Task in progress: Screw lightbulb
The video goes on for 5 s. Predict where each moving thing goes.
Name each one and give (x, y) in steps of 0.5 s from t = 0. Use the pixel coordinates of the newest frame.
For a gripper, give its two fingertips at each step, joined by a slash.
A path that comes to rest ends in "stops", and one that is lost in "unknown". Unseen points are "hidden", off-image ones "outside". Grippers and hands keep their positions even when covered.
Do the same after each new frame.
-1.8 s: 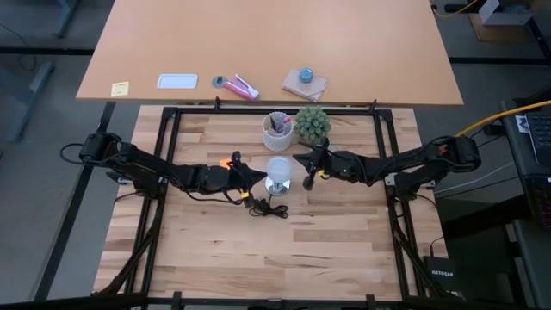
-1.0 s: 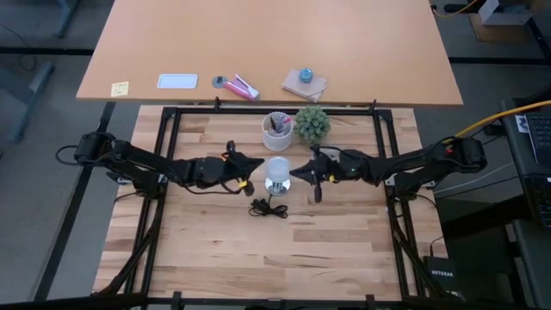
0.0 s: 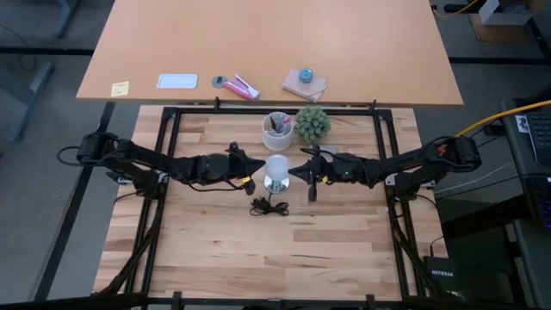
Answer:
robot's left gripper: (266, 166)/(266, 166) (267, 175)/(267, 175) (270, 169)/(270, 169) (264, 148)/(264, 148) (267, 160)/(267, 160) (267, 166)/(267, 166) (267, 175)/(267, 175) (267, 179)/(267, 179) (265, 182)/(265, 182) (259, 184)/(259, 184) (261, 176)/(261, 176)
robot's right gripper: (288, 171)/(288, 170) (289, 162)/(289, 161) (287, 162)/(287, 162) (289, 182)/(289, 181) (289, 172)/(289, 171) (290, 169)/(290, 168) (292, 159)/(292, 159) (291, 159)/(292, 159) (291, 163)/(291, 162) (289, 176)/(289, 175) (288, 181)/(288, 180)

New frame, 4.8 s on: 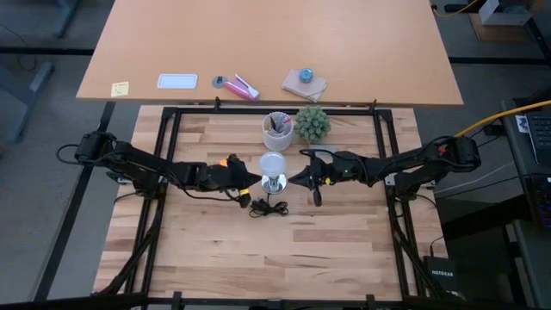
white light bulb: (273, 164) (273, 164) (273, 164) (273, 165) (272, 165) (273, 164) (270, 182) (264, 213) (276, 231) (292, 246) (307, 251)
round chrome lamp base: (274, 183) (274, 183) (274, 183) (274, 183) (274, 183) (274, 183) (280, 183) (290, 183) stops
bundled black power cord: (268, 208) (268, 208) (268, 208) (268, 208) (268, 208) (268, 208) (284, 205) (310, 199) (315, 198) stops
robot's left gripper: (262, 179)/(262, 179) (256, 151)/(256, 151) (260, 148)/(260, 148) (261, 150)/(261, 150) (263, 158)/(263, 158) (263, 161)/(263, 161) (263, 167)/(263, 167) (263, 169)/(263, 169) (252, 203)/(252, 203) (250, 261)/(250, 261) (263, 247)/(263, 247)
robot's right gripper: (288, 181)/(288, 180) (287, 176)/(287, 176) (287, 171)/(287, 170) (283, 175)/(283, 174) (284, 169)/(284, 169) (285, 166)/(285, 165) (287, 159)/(288, 159) (287, 163)/(287, 162) (287, 172)/(287, 171) (301, 208)/(301, 208) (326, 241)/(325, 240)

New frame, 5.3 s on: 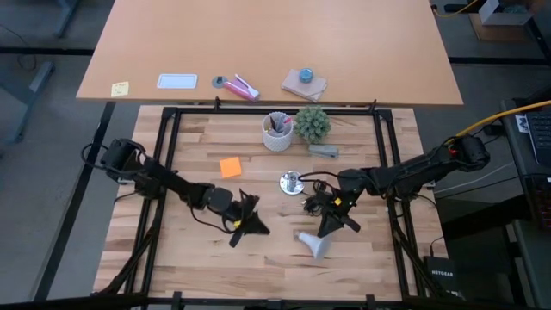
white light bulb: (315, 245) (316, 226) (316, 230) (317, 234) (315, 240) (312, 247) (308, 251) (297, 252) (283, 252) (269, 251) (267, 240)
robot's left gripper: (269, 235)/(269, 235) (285, 207)/(284, 211) (287, 191)/(287, 196) (250, 165)/(249, 170) (224, 152)/(223, 158) (195, 153)/(194, 158) (204, 163)/(204, 168) (212, 169)/(211, 174) stops
robot's right gripper: (319, 237)/(319, 237) (315, 234)/(314, 234) (306, 223)/(305, 223) (332, 189)/(331, 188) (345, 185)/(345, 185) (381, 158)/(380, 157) (351, 168)/(351, 167) (340, 175)/(340, 174) (337, 174)/(337, 174) (336, 180)/(336, 180) (340, 177)/(340, 176)

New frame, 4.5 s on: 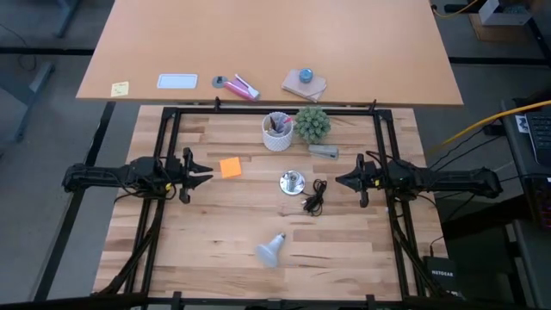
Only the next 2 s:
white light bulb: (269, 251) (267, 240) (264, 228) (262, 218) (264, 211)

